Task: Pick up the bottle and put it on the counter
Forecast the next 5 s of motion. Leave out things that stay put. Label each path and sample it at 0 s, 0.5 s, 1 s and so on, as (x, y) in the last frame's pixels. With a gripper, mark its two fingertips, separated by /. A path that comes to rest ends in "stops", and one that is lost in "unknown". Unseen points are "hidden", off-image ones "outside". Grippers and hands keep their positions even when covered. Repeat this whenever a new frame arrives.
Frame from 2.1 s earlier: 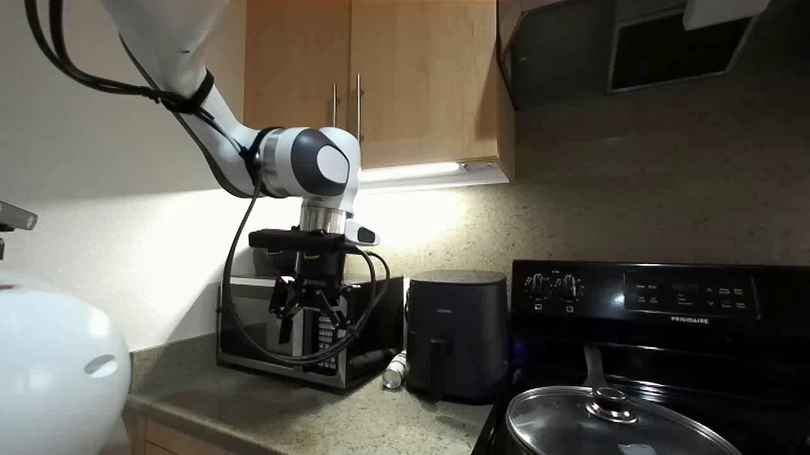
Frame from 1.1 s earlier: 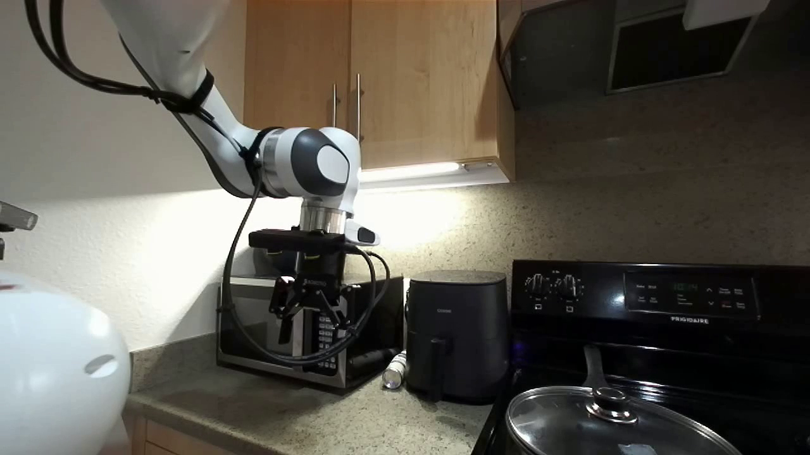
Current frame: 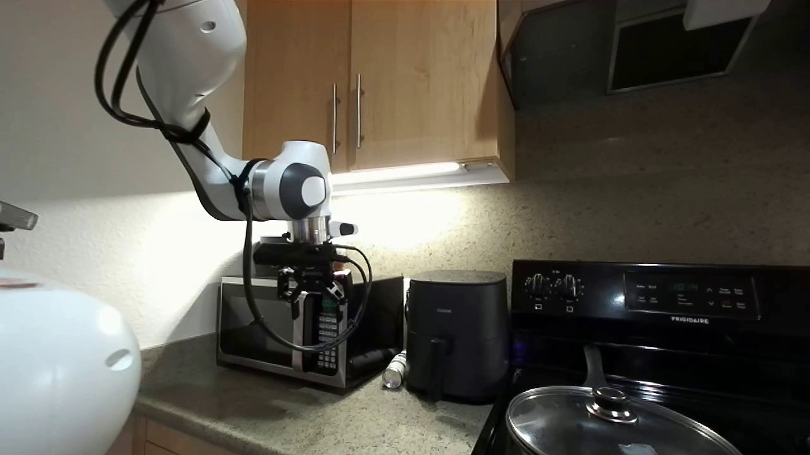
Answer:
gripper: (338, 321)/(298, 318) (332, 304)/(293, 303) (308, 272)/(270, 273) (309, 268)/(271, 268) (326, 234)/(293, 235) (328, 232)/(296, 233) (344, 226)/(313, 226) (336, 233)/(307, 231) (328, 233)/(312, 232) (322, 232)/(319, 232) (326, 234)/(310, 233)

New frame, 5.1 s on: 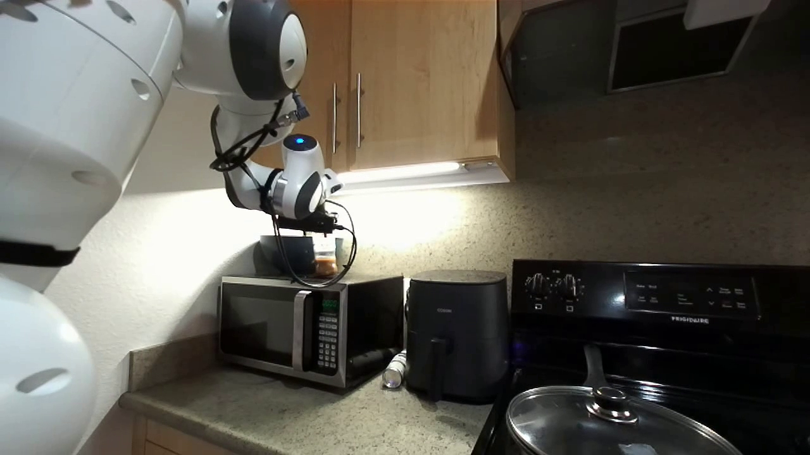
gripper: (324, 235)/(306, 233) (315, 236)/(284, 233) (326, 235)/(296, 231) (329, 237)/(299, 234) (335, 242)/(305, 240) (328, 241)/(299, 238) (326, 240)/(298, 236) (321, 240)/(303, 237) (316, 240)/(301, 238) (324, 239)/(296, 236) (323, 224)/(294, 223)

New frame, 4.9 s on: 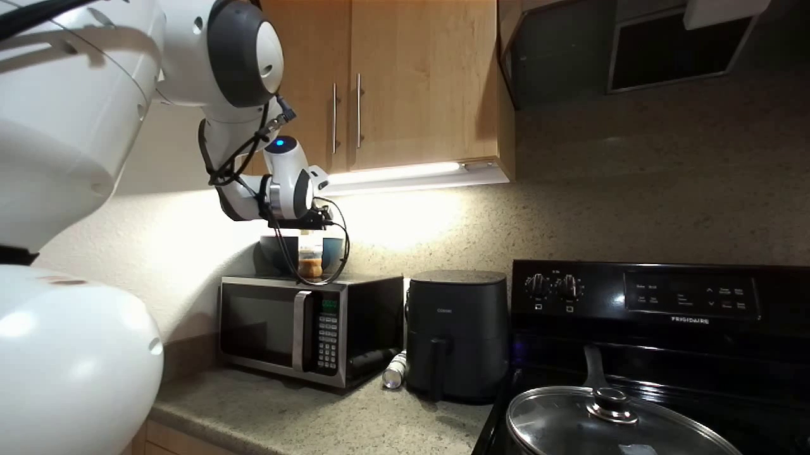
clear plastic bottle with brown sauce: (310, 249) (310, 248) (310, 246) (309, 244) (309, 244) (309, 242) (309, 245) (310, 248) (309, 249) (312, 248) (331, 244)
gripper: (324, 228)/(295, 227) (320, 221)/(298, 221) (313, 221)/(304, 221) (313, 219)/(307, 219) (317, 218)/(297, 218) (317, 211)/(288, 212) (319, 213)/(291, 214) (316, 216)/(288, 216) (317, 217)/(301, 217) (316, 218)/(305, 217) (341, 213)/(330, 213)

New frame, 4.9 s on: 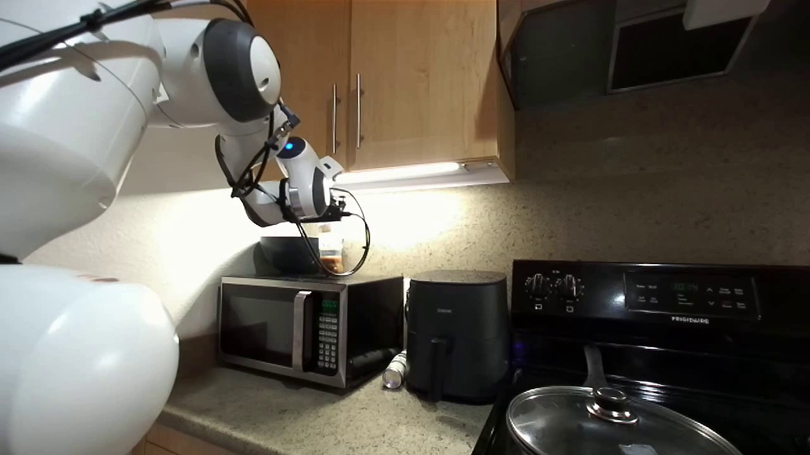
clear plastic bottle with brown sauce: (330, 244) (336, 245) (341, 247) (352, 247) (375, 244) (387, 243) (398, 242) (424, 236) (442, 235) (441, 242) (438, 247)
gripper: (336, 215)/(326, 215) (360, 211)/(350, 210) (362, 217)/(352, 215) (363, 216)/(352, 214) (385, 212)/(374, 213) (403, 204)/(392, 204) (403, 207)/(392, 207) (440, 194)/(430, 195) (457, 194)/(446, 194) (455, 204)/(444, 203) (453, 209)/(443, 208)

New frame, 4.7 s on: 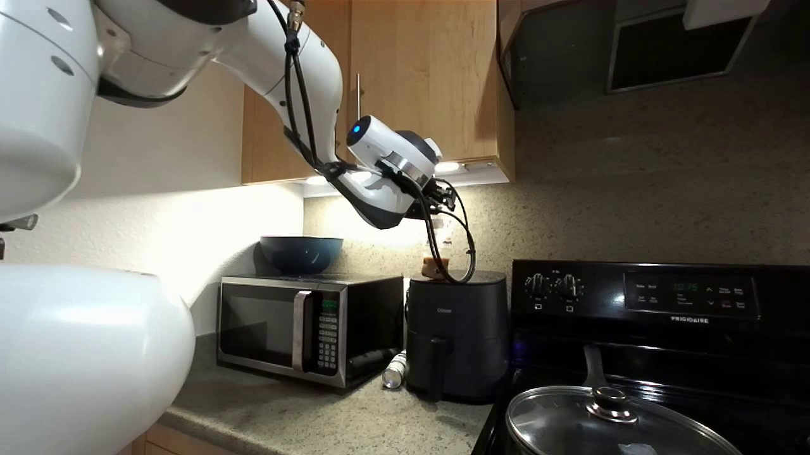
clear plastic bottle with brown sauce: (439, 246) (438, 247) (437, 248) (435, 249) (431, 249) (423, 247) (412, 253) (371, 289) (378, 402) (381, 411) (381, 411)
gripper: (452, 209)/(442, 208) (455, 211)/(440, 209) (449, 208)/(424, 206) (447, 208)/(421, 206) (443, 209)/(427, 208) (440, 207)/(436, 206) (427, 205)/(424, 205) (417, 200)/(414, 200) (421, 201)/(412, 200) (424, 204)/(411, 203) (447, 212)/(421, 212)

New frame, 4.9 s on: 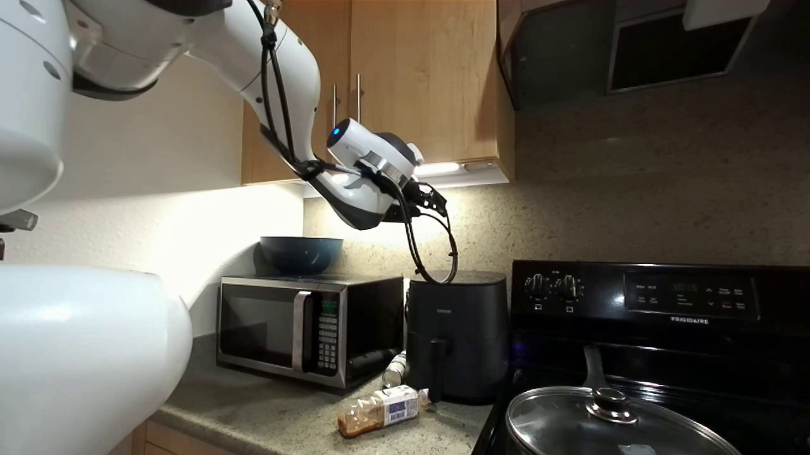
gripper: (444, 214)/(420, 213) (448, 212)/(422, 212) (439, 244)/(412, 240) (433, 257)/(406, 251) (427, 284)/(400, 276) (409, 341)/(383, 326) (408, 346)/(382, 330) (402, 362)/(379, 343) (393, 368)/(370, 348) (388, 379)/(368, 357) (382, 401)/(365, 376)

